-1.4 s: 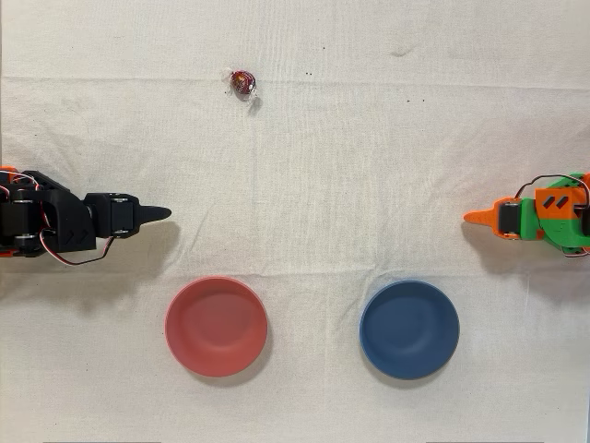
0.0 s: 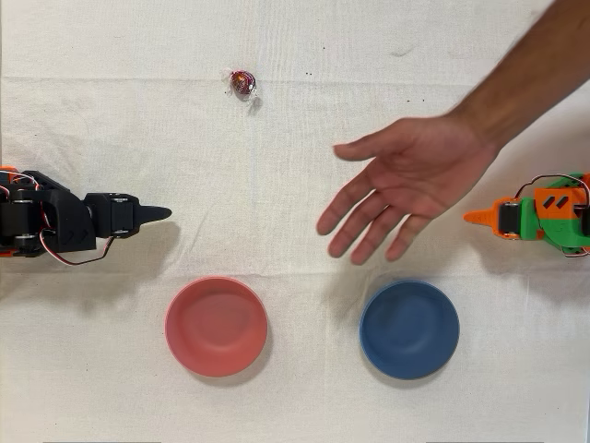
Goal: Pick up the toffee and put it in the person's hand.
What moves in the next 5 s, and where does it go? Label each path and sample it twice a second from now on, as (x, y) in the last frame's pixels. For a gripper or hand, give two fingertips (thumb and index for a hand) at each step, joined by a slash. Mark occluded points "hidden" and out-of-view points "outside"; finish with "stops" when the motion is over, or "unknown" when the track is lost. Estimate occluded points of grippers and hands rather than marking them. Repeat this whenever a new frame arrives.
person's hand: (335, 150)/(320, 232) (339, 151)/(323, 235) (343, 153)/(326, 239) (338, 153)/(322, 240) (327, 151)/(314, 237) (315, 150)/(306, 235) (313, 151)/(305, 235) (310, 151)/(304, 235) (307, 151)/(301, 233) stops
gripper: (166, 211)/(166, 211) (168, 211)/(173, 212) (167, 211)/(176, 213) (176, 202)/(189, 204) (204, 172)/(221, 169) (228, 146)/(244, 140) (241, 112)/(257, 104) (245, 94)/(262, 85) (240, 89)/(257, 80) (235, 87)/(253, 79) (238, 84)/(257, 77)

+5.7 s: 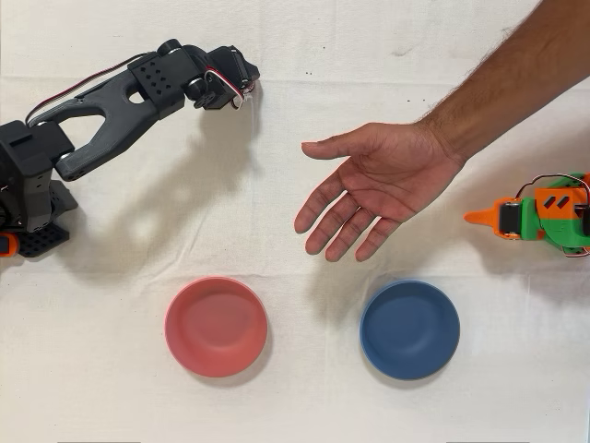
red wrapped toffee: (243, 85) (253, 118) (262, 151) (272, 185) (324, 199) stops
person's hand: (302, 148)/(298, 231) (303, 142)/(298, 233) (303, 137)/(298, 236) (303, 132)/(298, 239) (308, 136)/(306, 241) (316, 142)/(317, 245) (327, 152)/(329, 254) (339, 164)/(342, 266) (349, 176)/(355, 277) (345, 175)/(351, 277) (341, 174)/(347, 275)
gripper: (238, 85)/(255, 78) (244, 94)/(261, 87) (257, 135)/(274, 131) (269, 180)/(286, 180) (280, 189)/(296, 190) (268, 181)/(286, 180) (284, 180)/(302, 181) (314, 192)/(332, 196) (319, 198)/(338, 203) (316, 200)/(337, 206) (315, 201)/(337, 209)

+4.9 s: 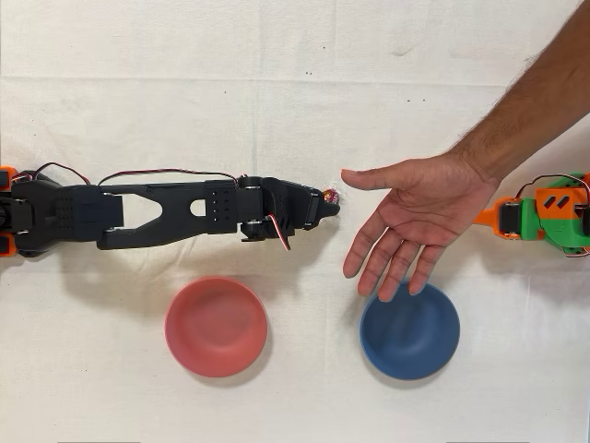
red wrapped toffee: (328, 198) (323, 195) (323, 193) (320, 184) (320, 185) (322, 192) (327, 191) (338, 191) (342, 192) (345, 193) (432, 139)
person's hand: (342, 174)/(348, 275) (339, 174)/(345, 275) (337, 173)/(343, 274) (334, 171)/(339, 270) (331, 163)/(337, 261) (333, 155)/(339, 253) (315, 144)/(321, 244) (297, 132)/(300, 231) (292, 130)/(296, 230) (289, 131)/(295, 232) (376, 96)/(396, 169)
gripper: (316, 201)/(338, 209) (318, 201)/(339, 209) (316, 193)/(335, 197) (315, 182)/(332, 184) (318, 181)/(335, 182) (318, 189)/(336, 191) (321, 190)/(338, 193) (335, 188)/(351, 191) (342, 187)/(357, 191) (342, 187)/(359, 191) (281, 193)/(296, 195)

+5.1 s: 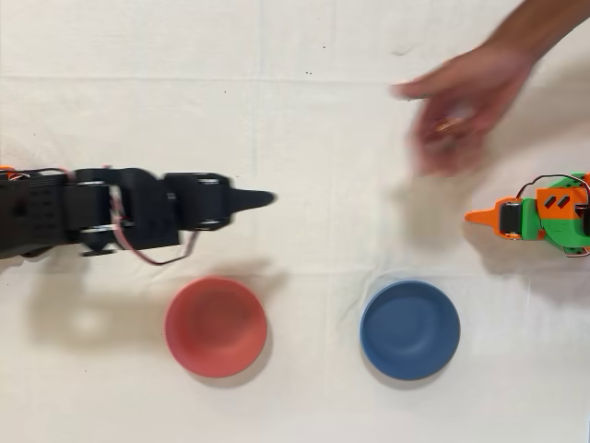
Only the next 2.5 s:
gripper: (262, 195)/(274, 196) (183, 206)/(184, 206) (172, 208)/(172, 208) (171, 208)/(171, 208) (166, 209)/(166, 209) (165, 209)/(165, 209)

